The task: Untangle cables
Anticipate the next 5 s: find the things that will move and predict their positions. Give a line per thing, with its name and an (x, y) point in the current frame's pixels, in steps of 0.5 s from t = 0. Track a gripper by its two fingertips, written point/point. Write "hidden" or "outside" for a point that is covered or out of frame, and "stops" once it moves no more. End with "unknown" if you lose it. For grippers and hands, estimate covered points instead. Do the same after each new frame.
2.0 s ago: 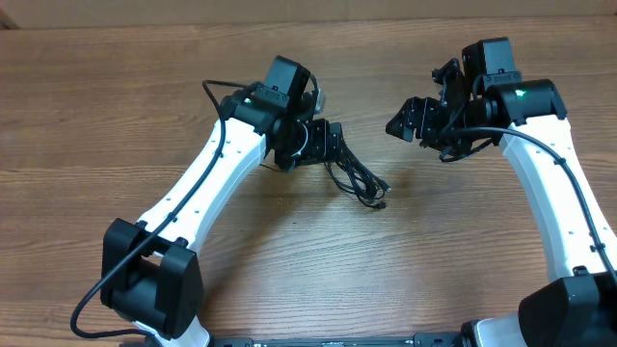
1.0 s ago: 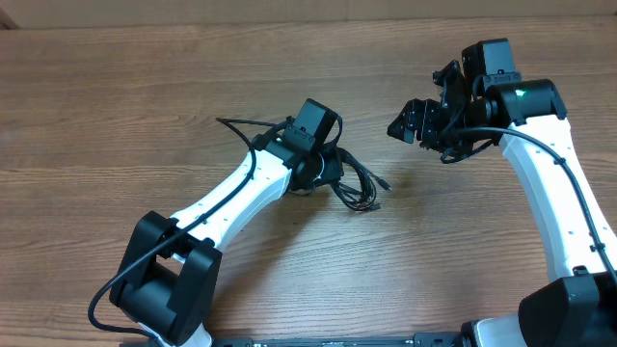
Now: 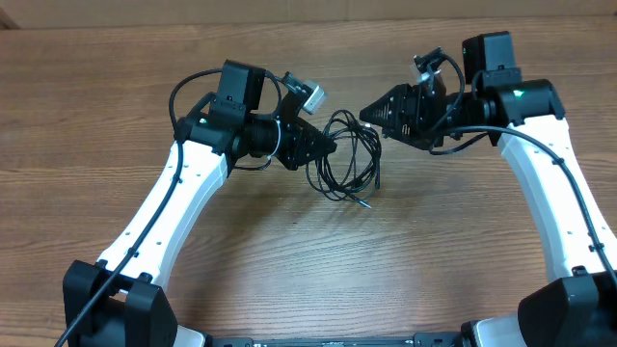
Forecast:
tangled black cables: (345, 158) (335, 158) (339, 164) (326, 169) (306, 185) (290, 186) (281, 185) stops
robot's left gripper: (334, 146)/(334, 146) (325, 144)/(326, 144) (333, 150)/(333, 150) (322, 156)/(323, 156) (311, 168)/(326, 170) (289, 165)/(309, 166) (236, 182)/(255, 177) (238, 169)/(254, 166) (244, 171)/(256, 168) (242, 172)/(249, 170) (248, 171)/(248, 171)
robot's right gripper: (362, 118)/(380, 131) (338, 130)/(354, 140) (333, 131)/(346, 141) (359, 131)/(359, 131) (367, 136)/(367, 136) (376, 135)/(380, 137) (373, 135)/(386, 142) (373, 135)/(386, 143) stops

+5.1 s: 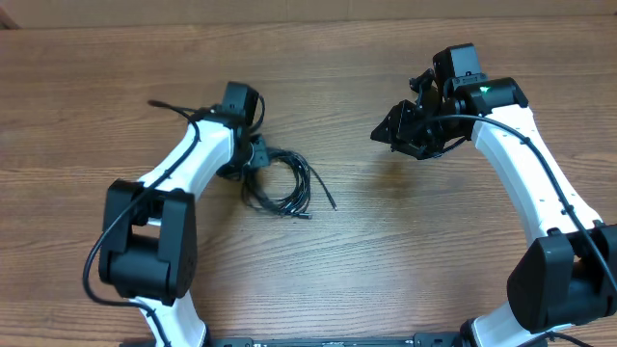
tangled black cables: (280, 183) (287, 169) (294, 156) (298, 149) (298, 146) (299, 144) (300, 145) (311, 145) (344, 140) (358, 142) (373, 142)
robot's left gripper: (251, 166)/(251, 166) (289, 118)/(290, 118) (293, 119)/(293, 119) (291, 117)/(291, 117) (292, 117)/(292, 117) (294, 114)/(294, 114) (298, 113)/(298, 113) (301, 116)/(301, 116) (258, 132)/(258, 132) (218, 142)/(252, 132) (297, 120)/(331, 105)
robot's right gripper: (375, 137)/(390, 145) (347, 135)/(362, 140) (316, 132)/(339, 147) (293, 131)/(314, 150) (294, 124)/(314, 144) (316, 110)/(334, 132) (293, 117)/(311, 136) (286, 137)/(291, 142) (340, 107)/(340, 107) (360, 125)/(360, 125) (360, 130)/(360, 130)

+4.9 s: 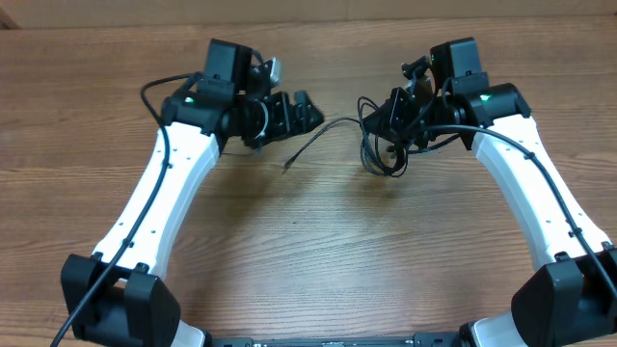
tangled black cables: (376, 141) (364, 147) (364, 146) (361, 139) (345, 133) (324, 147) (297, 167) (298, 168) (305, 165) (305, 164) (301, 162)
robot's left gripper: (286, 129)/(322, 115) (332, 122)/(352, 105) (353, 125)/(364, 115) (356, 125)/(356, 125) (310, 148)/(310, 148) (255, 115)/(255, 115) (280, 124)/(280, 124) (306, 124)/(306, 124) (304, 116)/(304, 116) (312, 114)/(312, 113) (307, 112)/(308, 111)
robot's right gripper: (364, 127)/(364, 127) (350, 137)/(350, 137) (349, 135)/(349, 135) (358, 125)/(358, 125) (403, 108)/(403, 108) (442, 132)/(442, 132) (406, 127)/(426, 139) (390, 128)/(408, 138) (312, 138)/(328, 134) (302, 137)/(309, 134) (307, 135)/(307, 135)

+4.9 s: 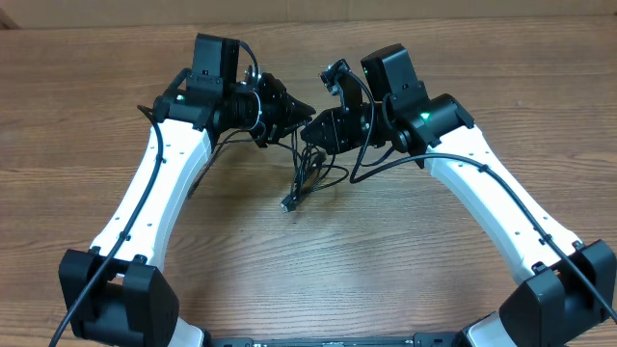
tangled black cables: (305, 164) (289, 157) (276, 161) (275, 161) (275, 161) (275, 161) (275, 161) (274, 157) (292, 113) (310, 125) (316, 129)
robot's left gripper: (311, 116)/(313, 111) (266, 108)/(280, 103) (232, 159)/(254, 150) (228, 155)/(254, 146) (242, 144)/(271, 143) (220, 161)/(246, 158) (225, 158)/(241, 156) (246, 140)/(246, 140) (274, 75)/(274, 75) (292, 83)/(292, 83) (305, 86)/(305, 85)
robot's right gripper: (305, 135)/(305, 135) (326, 120)/(326, 120) (355, 123)/(363, 125) (367, 123)/(375, 126) (367, 123)/(375, 126) (368, 126)/(376, 129) (368, 127)/(376, 129) (364, 129)/(372, 130) (320, 138)/(327, 133) (288, 135)/(299, 120) (289, 122)/(291, 120)

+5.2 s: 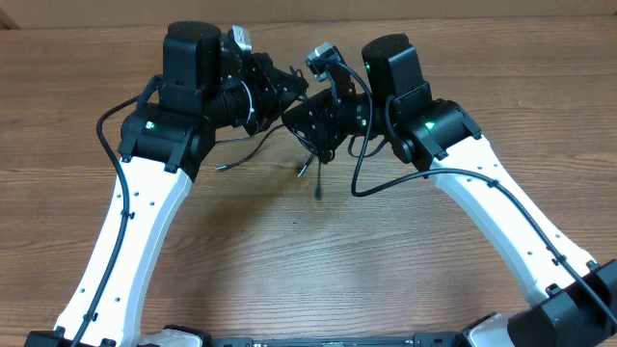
tangled black cables: (309, 126) (338, 129) (357, 130) (360, 130) (365, 130) (371, 130) (378, 130) (366, 122) (346, 119) (319, 136) (293, 149)
robot's left gripper: (305, 84)/(305, 84) (252, 83)/(282, 70) (315, 102)/(339, 100) (339, 106)/(357, 112) (342, 109)/(362, 109) (351, 107)/(365, 103) (359, 123)/(371, 116) (364, 111)/(364, 111) (292, 96)/(292, 96) (281, 105)/(282, 105) (288, 101)/(288, 101)
robot's right gripper: (287, 117)/(287, 117) (341, 82)/(341, 82) (339, 87)/(339, 87) (348, 83)/(348, 83) (349, 82)/(349, 82) (352, 83)/(352, 83) (352, 83)/(352, 83) (361, 95)/(361, 95) (413, 121)/(413, 121) (412, 119)/(432, 131) (328, 134)/(348, 122)

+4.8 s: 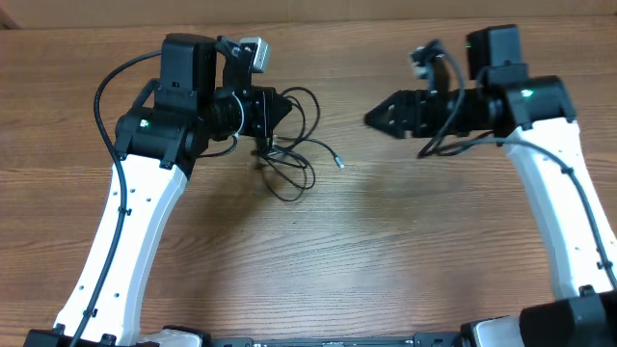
tangled black cables: (288, 149) (300, 149) (288, 144) (312, 136) (256, 155) (270, 130) (284, 133) (298, 137) (320, 107) (300, 158) (287, 176)
robot's left gripper: (289, 105)/(290, 105) (284, 99)/(284, 99) (257, 91)/(257, 91) (228, 109)/(228, 109) (200, 118)/(201, 118) (273, 87)/(273, 87) (279, 67)/(279, 67) (283, 71)/(283, 70) (297, 88)/(297, 88) (299, 93)/(299, 93) (300, 111)/(300, 111)
robot's right gripper: (363, 124)/(384, 122) (294, 156)/(309, 137) (300, 150)/(300, 150) (403, 104)/(403, 104) (476, 125)/(476, 125) (377, 102)/(415, 106) (320, 119)/(356, 106) (296, 99)/(334, 91) (382, 74)/(415, 91) (401, 87)/(432, 106) (383, 120)/(418, 132)

